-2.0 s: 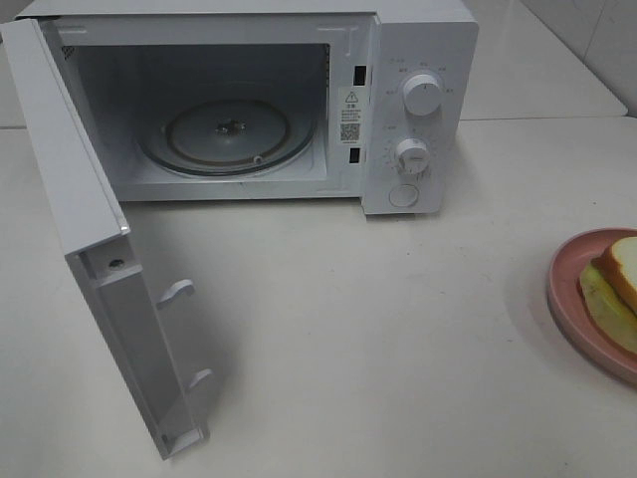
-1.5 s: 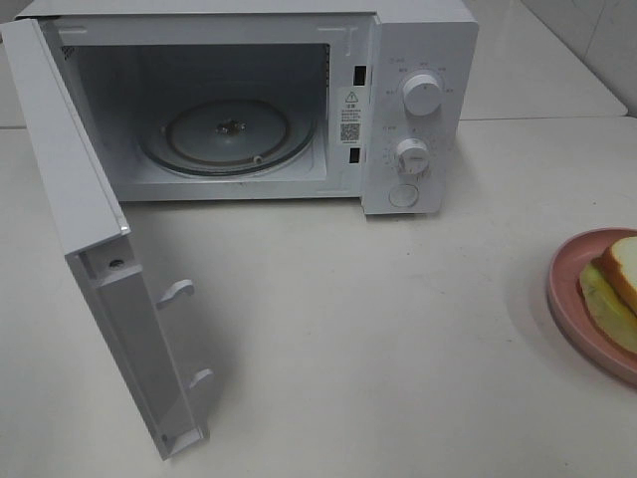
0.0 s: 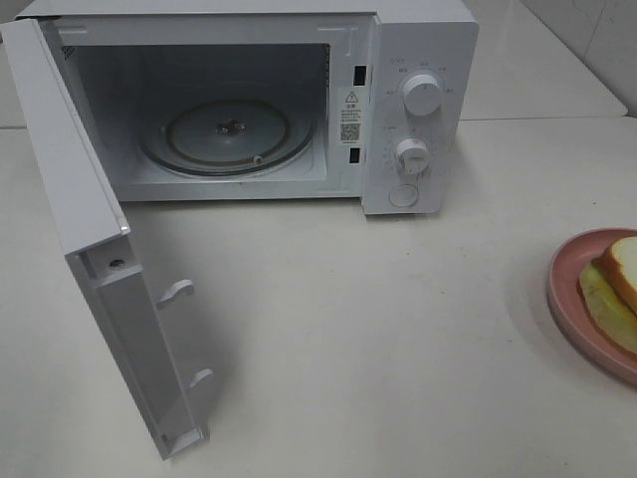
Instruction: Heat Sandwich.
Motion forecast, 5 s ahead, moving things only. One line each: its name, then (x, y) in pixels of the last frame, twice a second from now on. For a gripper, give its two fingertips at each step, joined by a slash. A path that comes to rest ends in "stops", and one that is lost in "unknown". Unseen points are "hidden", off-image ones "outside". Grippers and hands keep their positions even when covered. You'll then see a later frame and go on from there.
white microwave door: (99, 223) (99, 223) (99, 223) (99, 223) (99, 223) (99, 223) (99, 223) (99, 223) (101, 222) (115, 214) (140, 195)
black robot gripper: outside outside outside outside outside outside outside outside (37, 153)/(29, 232) (57, 160)/(48, 233) (112, 153)/(111, 217)

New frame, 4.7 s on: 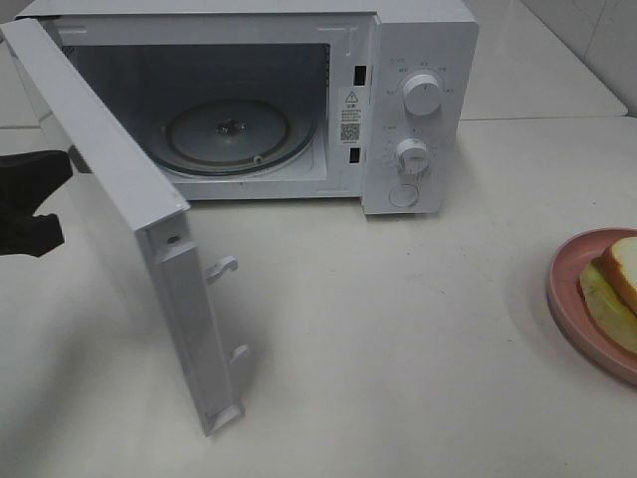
white microwave door: (124, 209) (150, 185) (176, 161) (202, 136) (203, 131) (204, 125) (205, 119) stops
black robot gripper: (70, 164)/(61, 233) (140, 145)/(145, 206) (210, 126)/(229, 179) (280, 108)/(313, 151) (298, 103)/(334, 144) (316, 99)/(355, 137) (334, 95)/(376, 130) (313, 103)/(356, 138) (325, 141)/(345, 178) (323, 207)/(315, 235) (234, 246)/(233, 265)

